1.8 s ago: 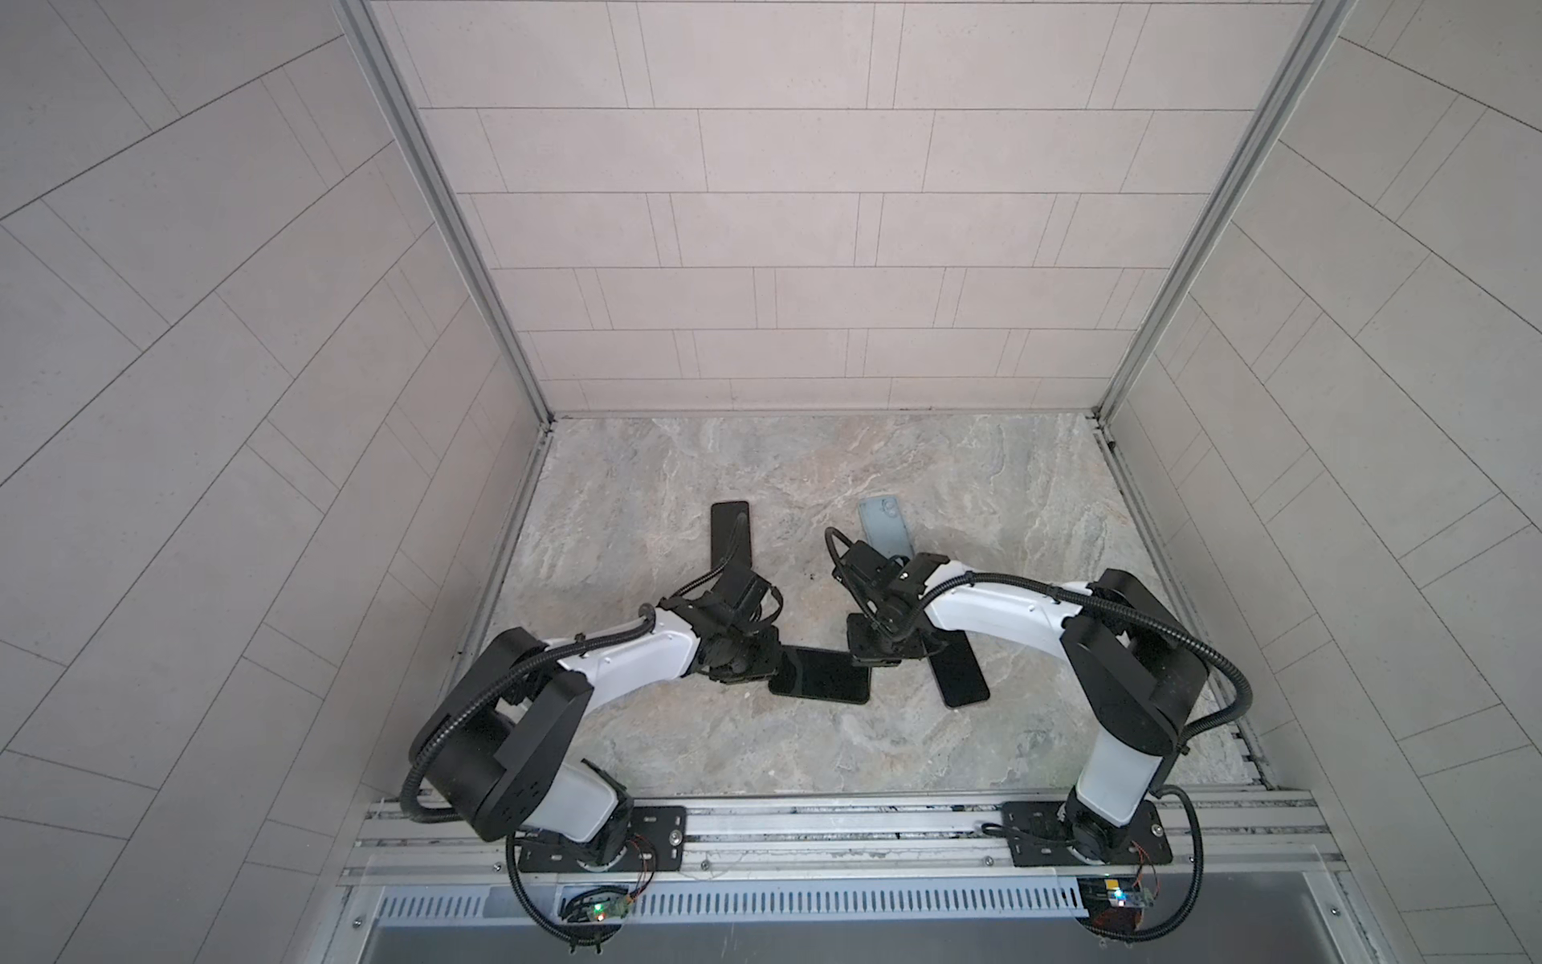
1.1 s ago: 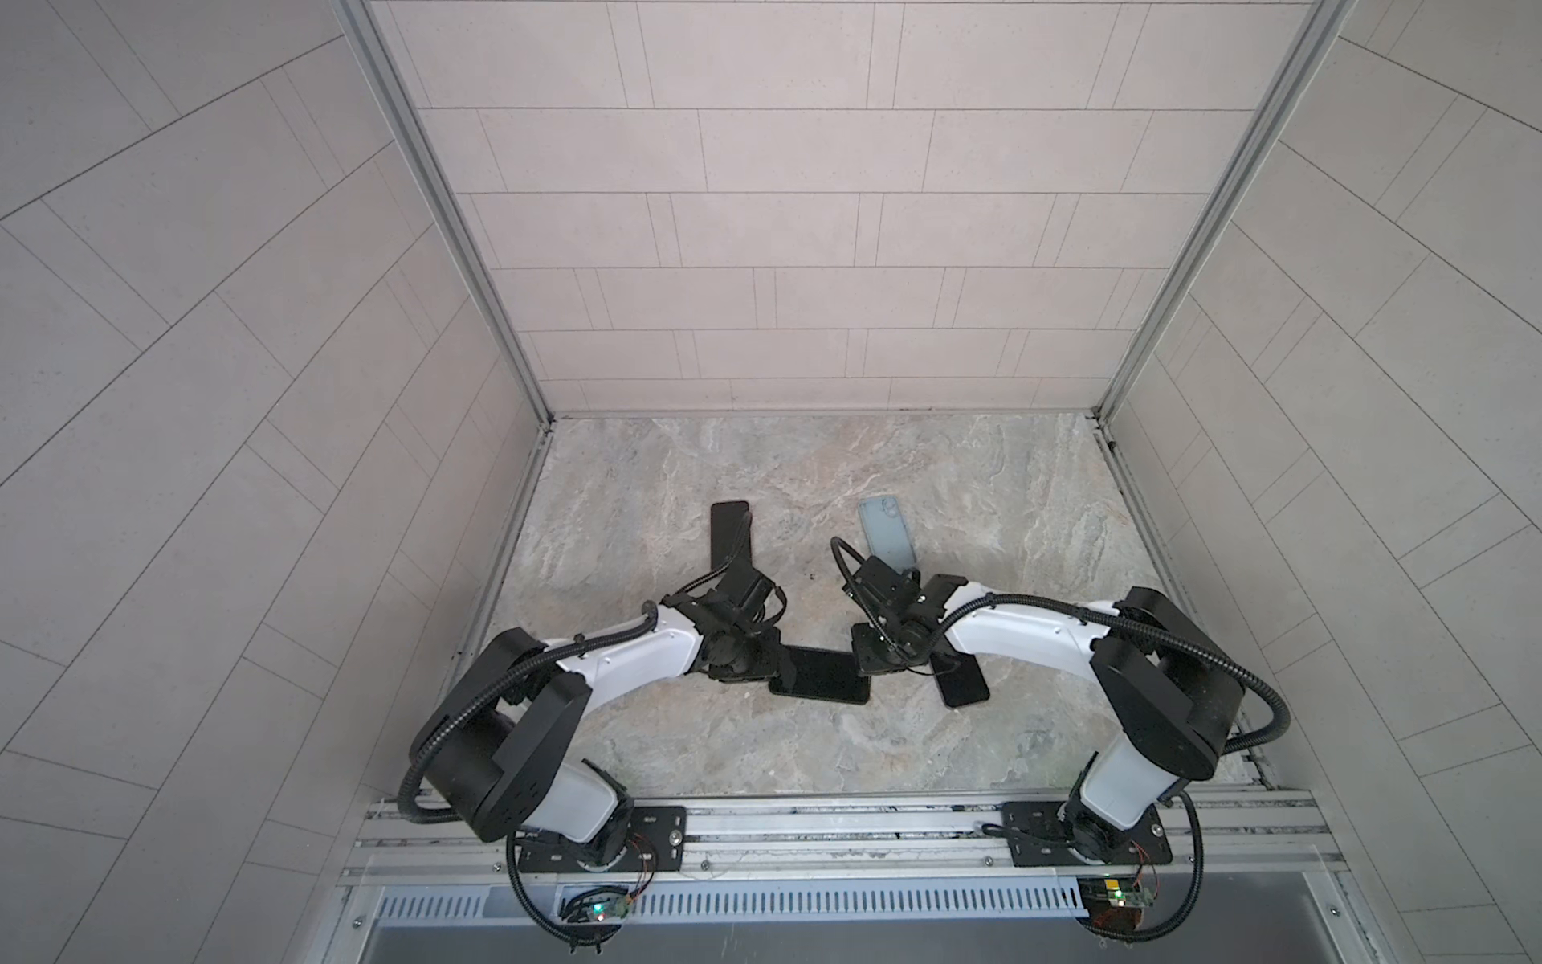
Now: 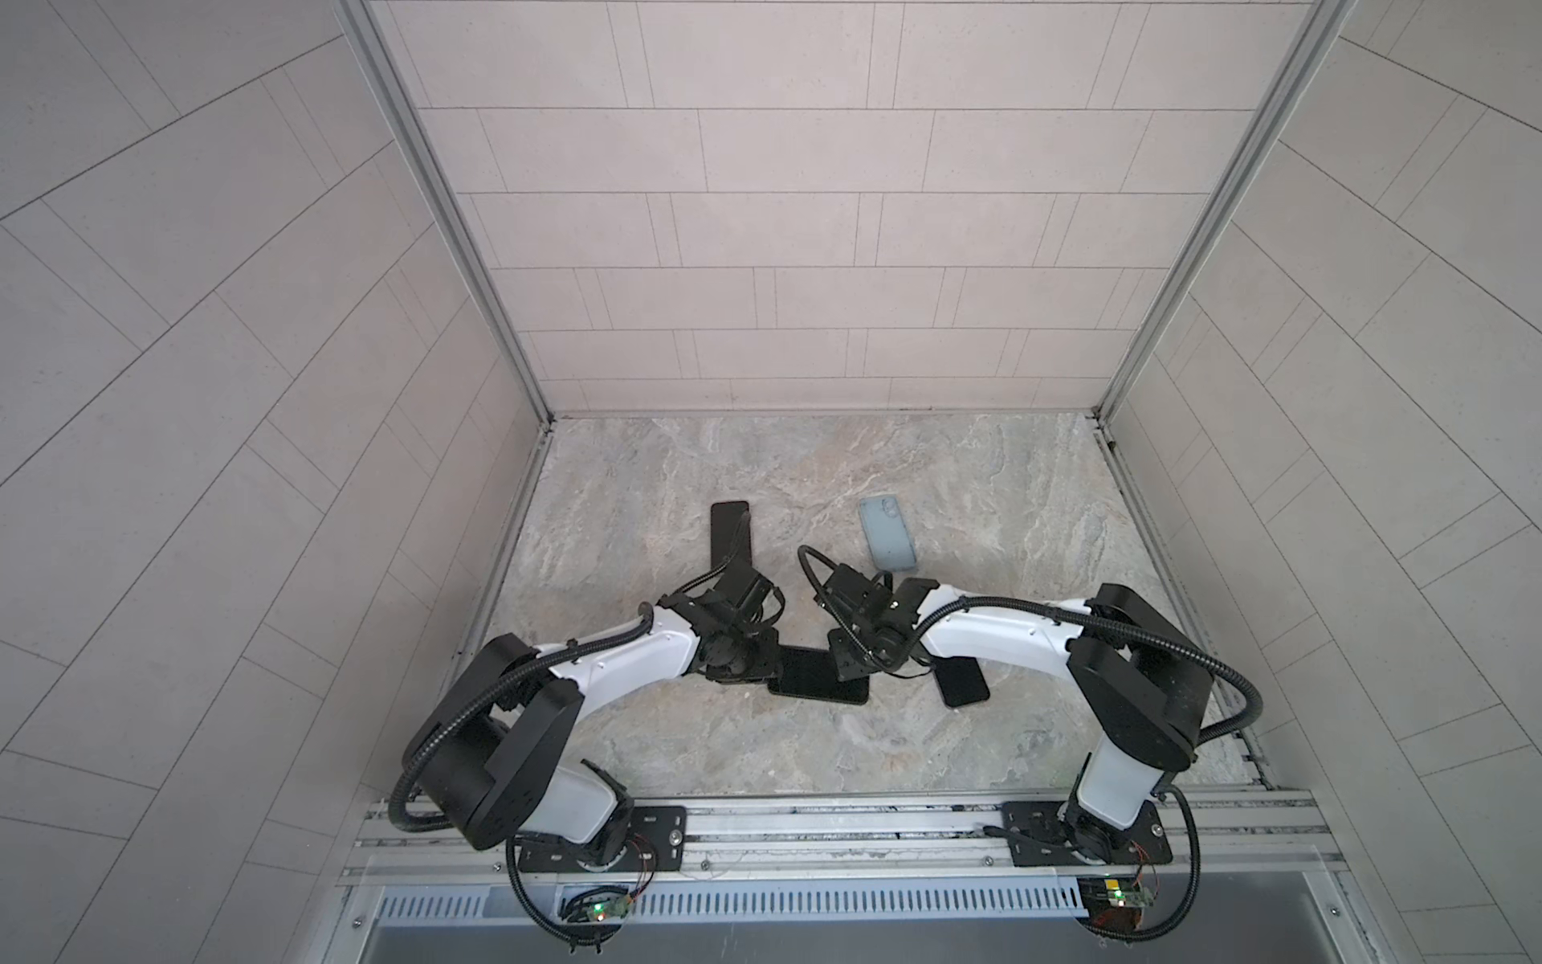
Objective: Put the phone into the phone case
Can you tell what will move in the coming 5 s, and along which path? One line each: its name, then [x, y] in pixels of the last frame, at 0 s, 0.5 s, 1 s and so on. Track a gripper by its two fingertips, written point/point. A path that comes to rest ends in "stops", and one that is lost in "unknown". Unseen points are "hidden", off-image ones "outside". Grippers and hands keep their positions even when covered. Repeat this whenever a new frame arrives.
left gripper: [778, 656]/[773, 677] [772, 647]/[767, 669] [754, 636]/[747, 664] [747, 633]/[740, 664] [745, 630]/[736, 664] [728, 609]/[712, 648] [672, 595]/[654, 647] [656, 614]/[637, 671] stops
right gripper: [834, 658]/[846, 680] [840, 662]/[852, 684] [802, 657]/[812, 681] [805, 666]/[816, 692] [821, 676]/[833, 703] [833, 655]/[847, 684] [820, 630]/[837, 658] [815, 640]/[829, 667] [798, 676]/[814, 708] [778, 717]/[800, 758] [774, 703]/[795, 744]

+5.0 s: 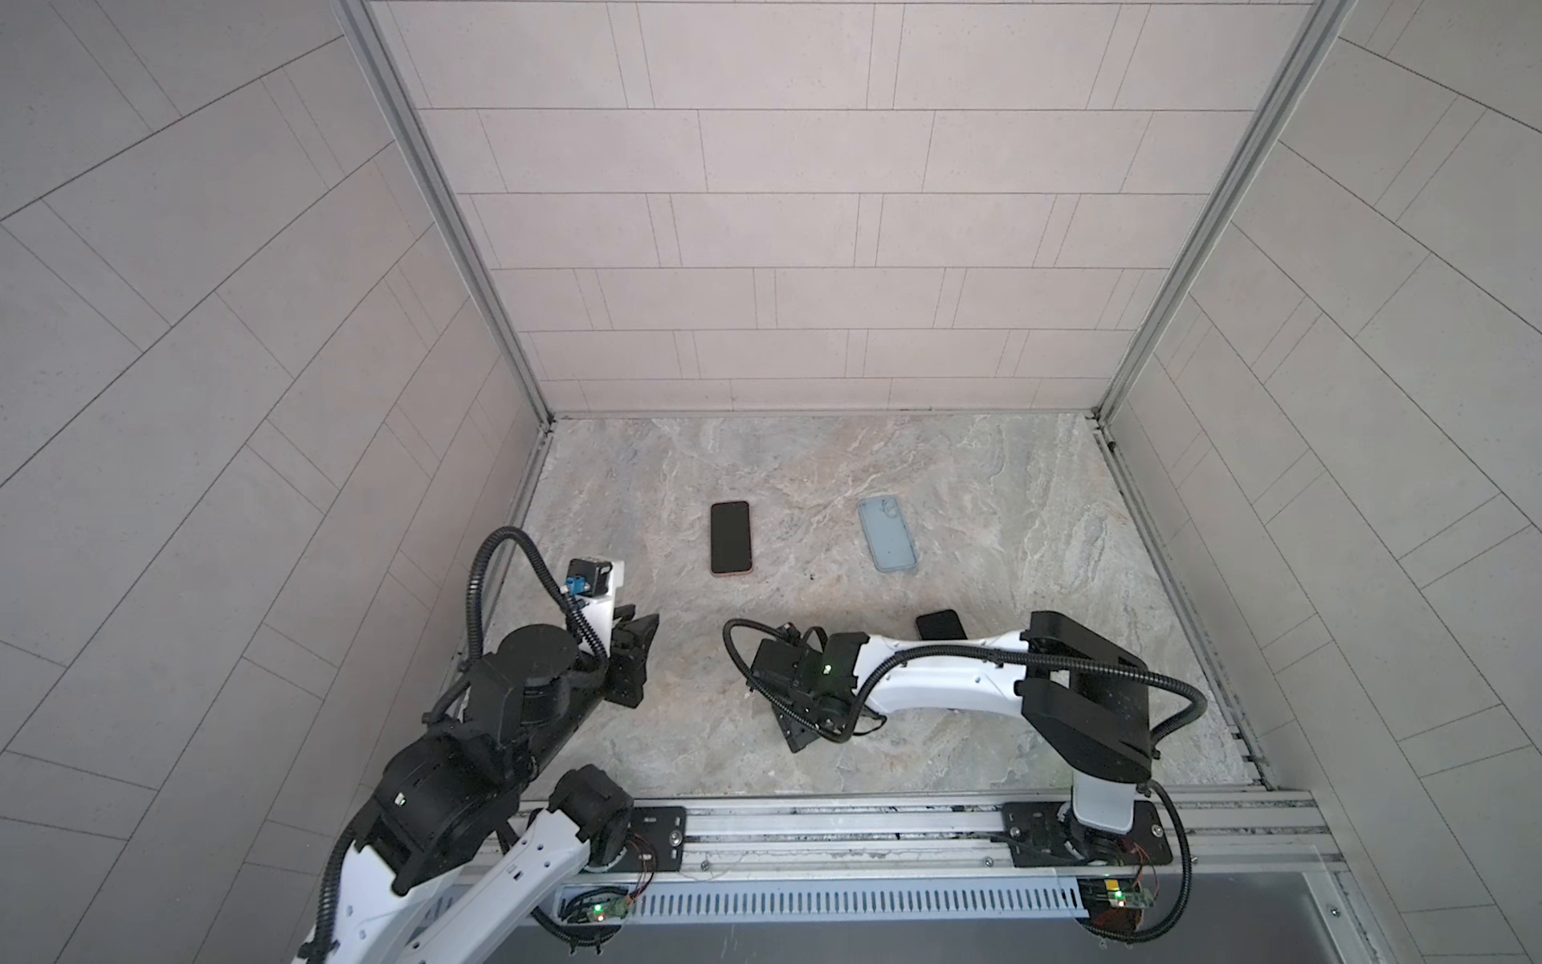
black phone: [810, 680] [802, 624] [795, 545] stops
light blue phone case: [887, 533] [887, 533] [887, 533] [887, 533] [887, 533] [887, 533] [889, 531] [870, 550] [805, 607] [795, 709] [795, 709]
left gripper: [658, 617]/[641, 672] [672, 617]/[653, 668] [711, 634]/[691, 680] [691, 624]/[671, 677] [676, 616]/[658, 669] [685, 618]/[666, 668] stops
right gripper: [773, 709]/[795, 750] [776, 631]/[793, 672] [769, 569]/[814, 576] [773, 562]/[821, 568] [797, 522]/[822, 541] [881, 527]/[891, 550] [905, 535]/[913, 557] [885, 555]/[899, 580] [836, 615]/[863, 648] [822, 701]/[858, 725] [877, 681]/[905, 707]

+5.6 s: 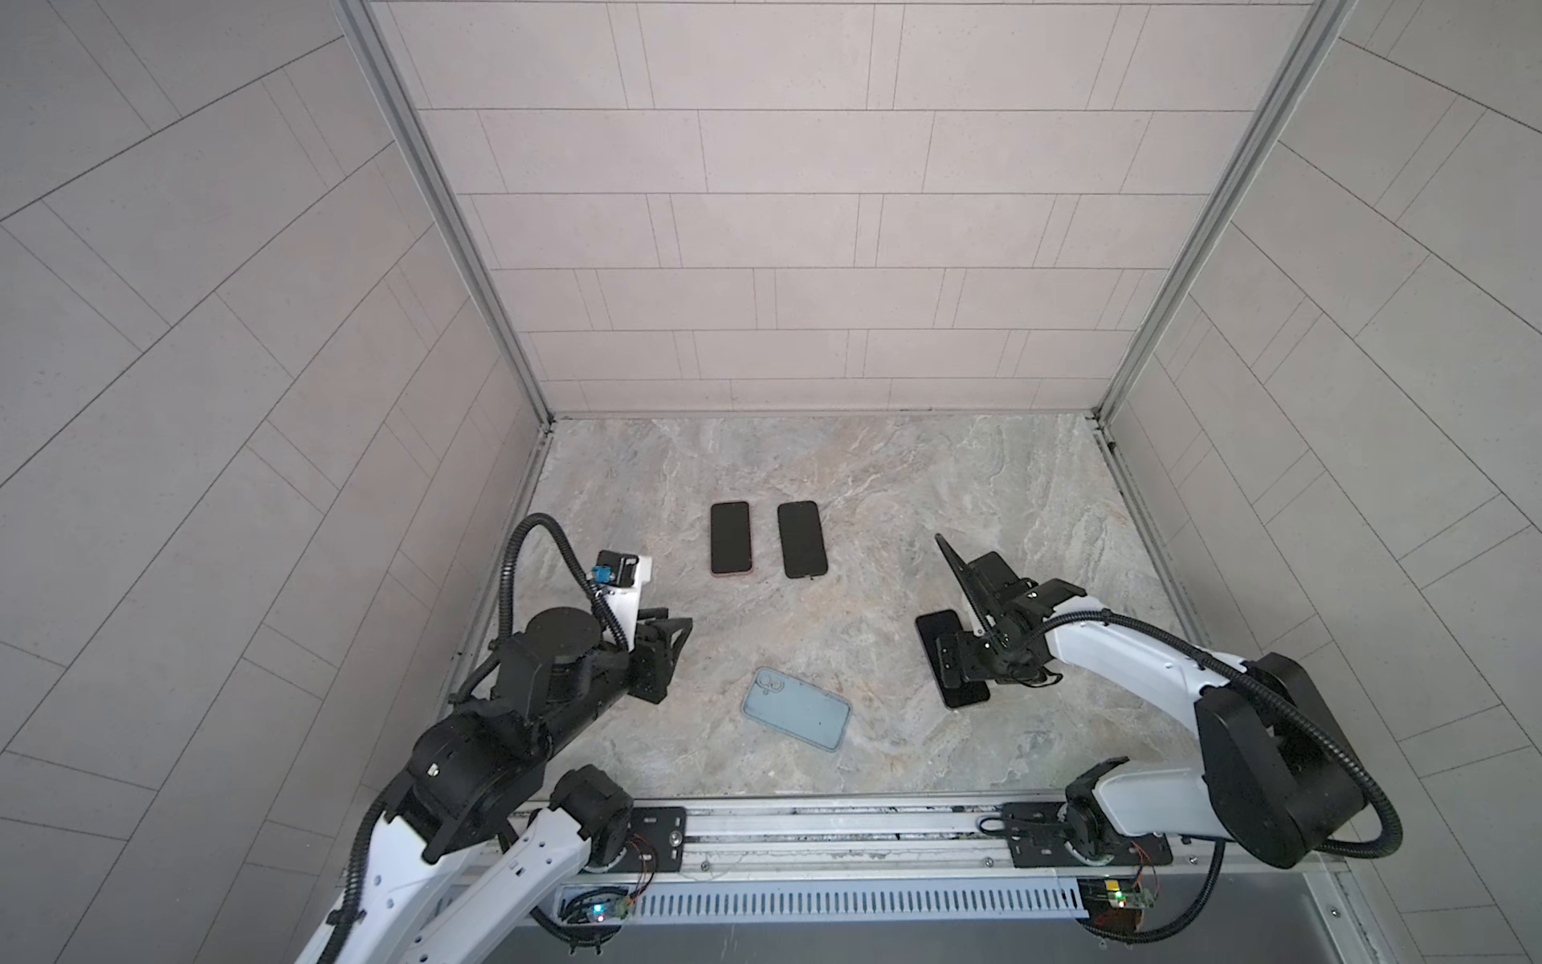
pink phone with black screen: [952, 658] [952, 658] [944, 658] [918, 648] [877, 637] [865, 616] [871, 601] [874, 598] [876, 599] [879, 603] [865, 636]
left gripper: [694, 619]/[672, 665] [694, 619]/[672, 665] [694, 619]/[672, 665] [717, 618]/[703, 649] [767, 607]/[760, 623] [796, 602]/[790, 614] [797, 602]/[790, 615] [789, 604]/[783, 616] stops
right gripper: [957, 651]/[969, 680] [931, 651]/[943, 684] [909, 651]/[921, 687] [896, 648]/[912, 683] [853, 652]/[878, 685] [839, 644]/[864, 678] [846, 619]/[867, 654] [846, 599]/[867, 632] [847, 593]/[869, 624] [853, 594]/[873, 626] [846, 634]/[867, 664]

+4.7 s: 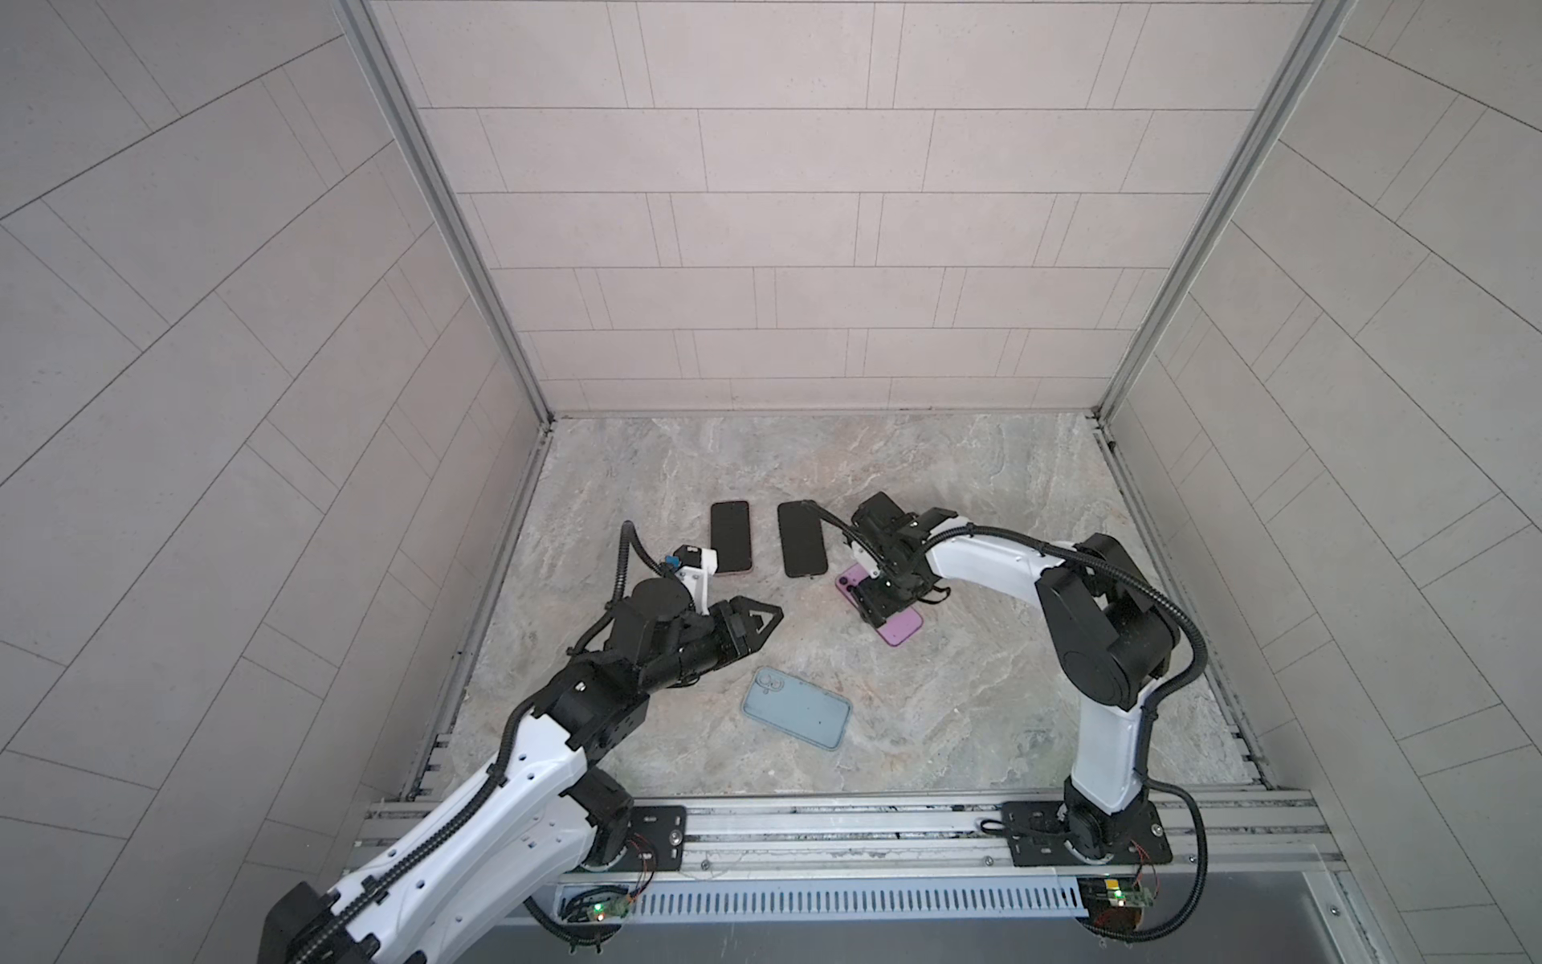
pink phone with black screen: [879, 605] [858, 646] [843, 650] [828, 654] [821, 647] [816, 640] [800, 637] [781, 635] [775, 632] [794, 609] [803, 598]
left gripper: [783, 610]/[778, 622] [786, 609]/[781, 621] [792, 604]/[787, 616] [798, 599]/[793, 611] [804, 599]/[794, 624] [801, 594]/[789, 620] [790, 617]/[780, 639] [777, 650]/[769, 666] [777, 673]/[769, 686] [806, 654]/[797, 669] [817, 645]/[808, 660]
right gripper: [855, 595]/[875, 627] [842, 647]/[864, 676] [829, 657]/[858, 683] [815, 667]/[852, 690] [813, 663]/[851, 685] [818, 644]/[858, 671] [832, 619]/[862, 642] [849, 592]/[864, 607] [852, 572]/[858, 583] [837, 549]/[848, 569] [819, 532]/[828, 546]

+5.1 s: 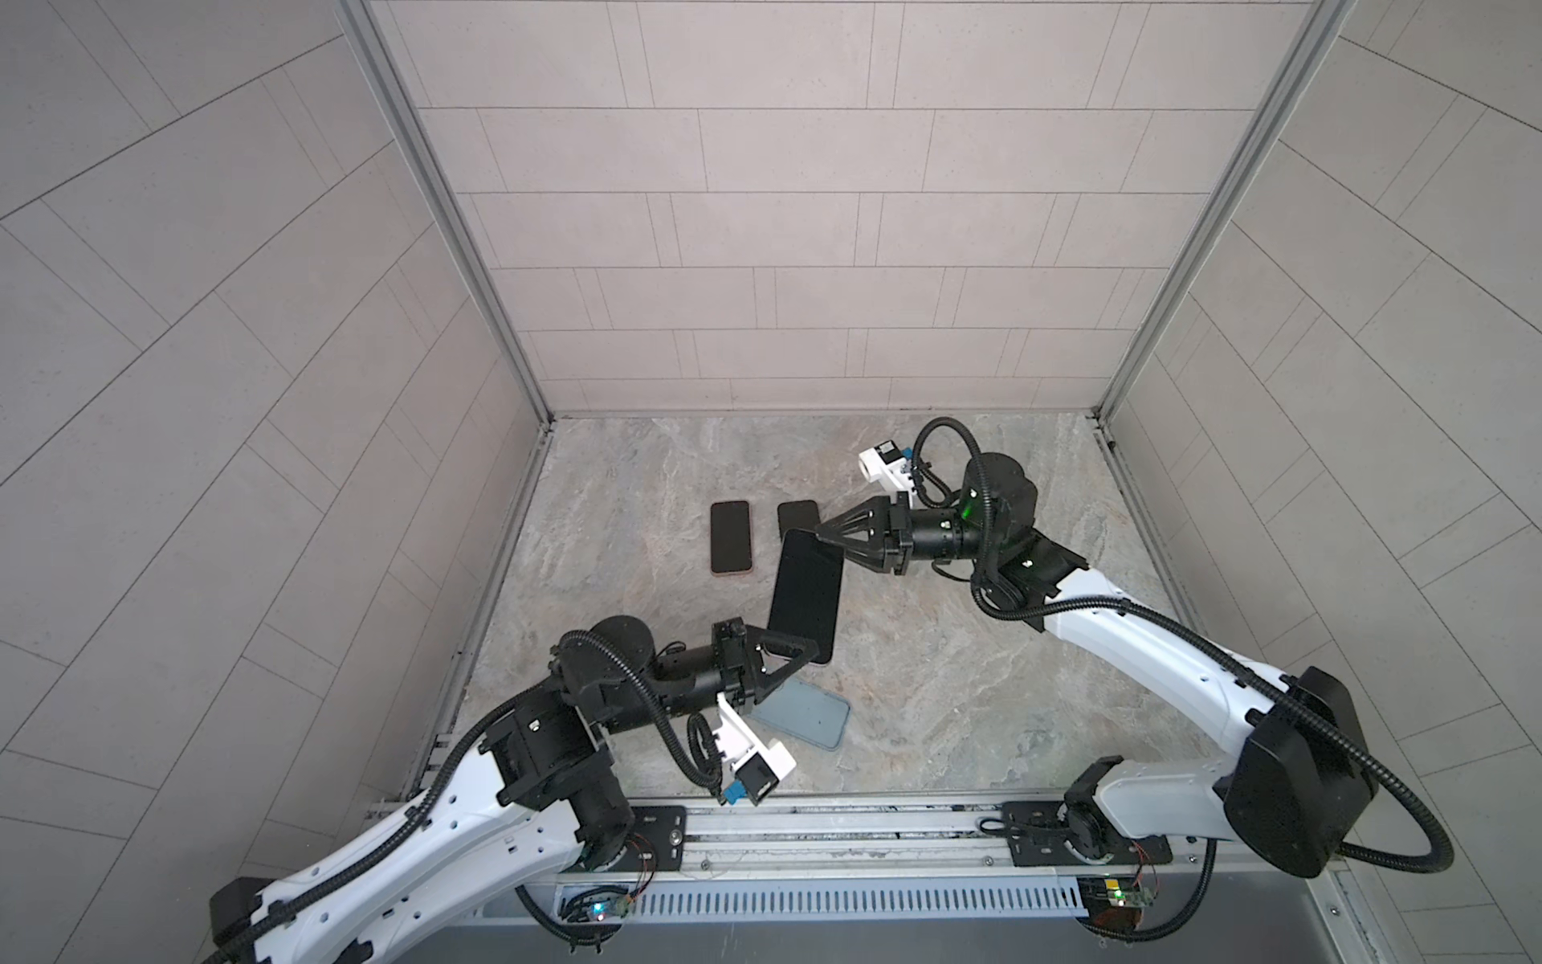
pink phone with black screen: [805, 595] [805, 593] [872, 573] [906, 560] [913, 522] [910, 505] [908, 501] [901, 495] [828, 472] [851, 541] [859, 547]
left gripper: [819, 643]/[810, 658] [819, 628]/[803, 658] [770, 553]/[814, 602] [828, 549]/[832, 562] [853, 521]/[855, 536] [856, 517]/[858, 532] [870, 524]/[870, 538] [879, 528]/[876, 543] [807, 502]/[801, 517] [810, 553]/[810, 565] [804, 558]/[805, 573]
right gripper: [814, 528]/[822, 540] [817, 526]/[824, 538] [892, 510]/[901, 524] [933, 505]/[940, 520] [949, 471]/[954, 486] [947, 452]/[952, 467] [947, 449]/[953, 463] [946, 446]/[953, 461] [928, 458]/[931, 470] [898, 530]/[903, 542] [902, 523]/[908, 536]

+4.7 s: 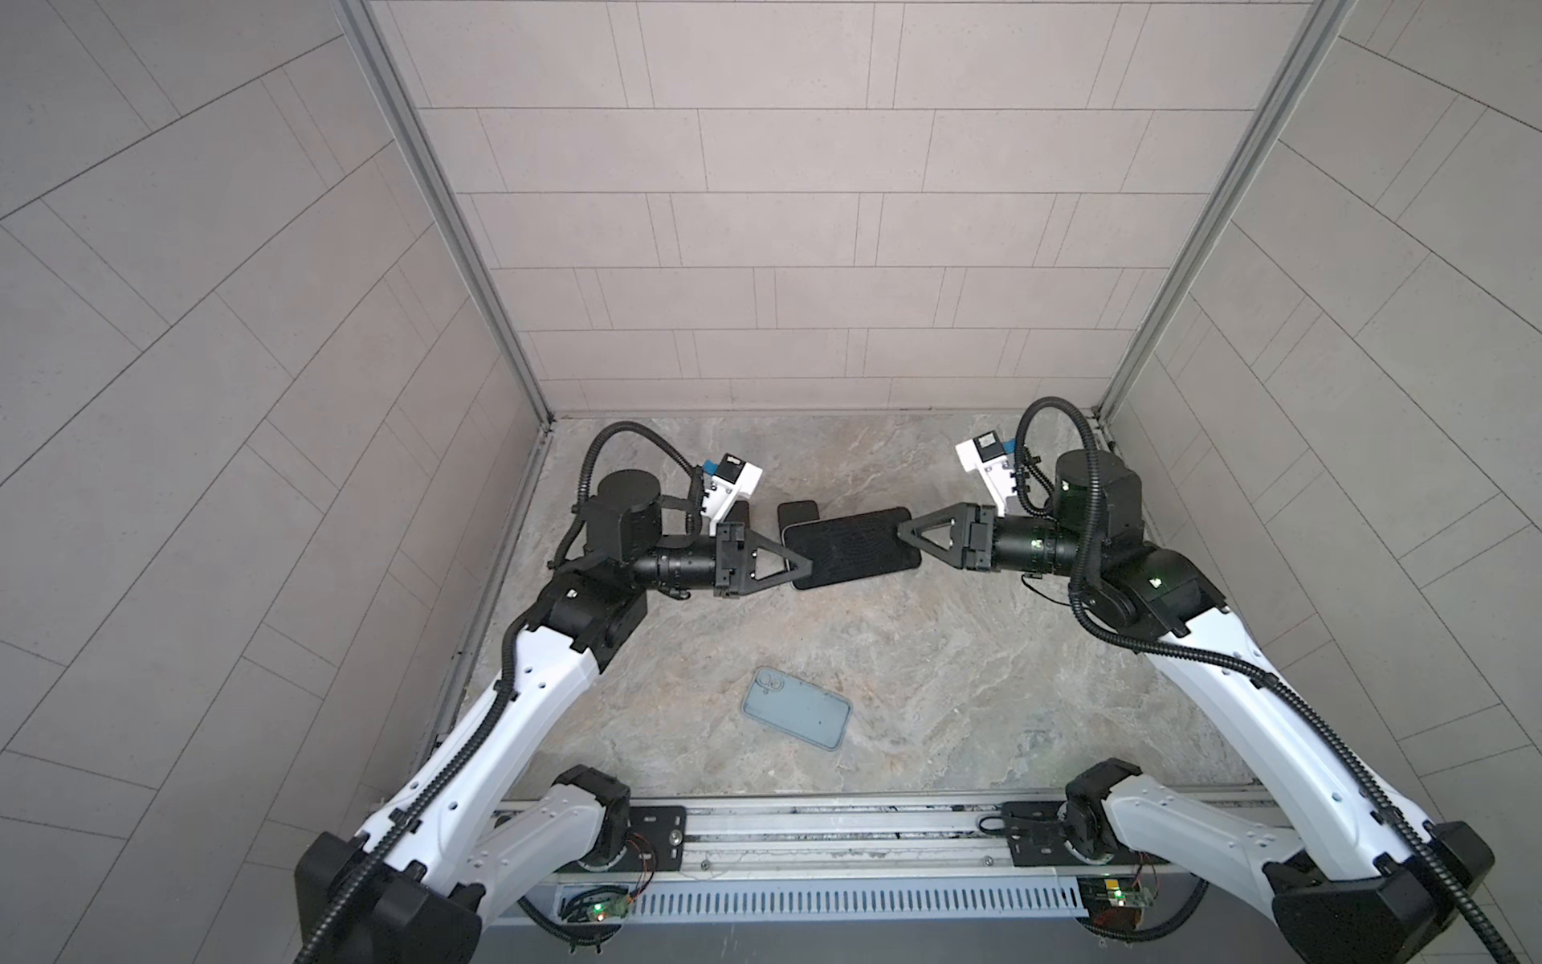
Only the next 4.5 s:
light blue phone case: [795, 709] [795, 709] [795, 709] [795, 709] [795, 709] [810, 670] [816, 656] stops
pink phone with black screen: [853, 547] [863, 547] [891, 576] [913, 600] [918, 604] [912, 607] [893, 612] [872, 617] [850, 623] [843, 629]
left gripper: [810, 562]/[810, 574] [801, 556]/[803, 572] [777, 608]/[778, 623] [764, 654]/[759, 672] [767, 669]/[757, 689] [784, 642]/[772, 657] [789, 628]/[778, 643] [791, 621]/[780, 635] stops
right gripper: [896, 525]/[901, 537] [907, 522]/[913, 536] [931, 549]/[937, 564] [953, 577]/[958, 592] [959, 583]/[964, 598] [953, 585]/[958, 600] [934, 591]/[939, 606] [911, 597]/[916, 613] [889, 604]/[894, 620] [880, 610]/[885, 627]

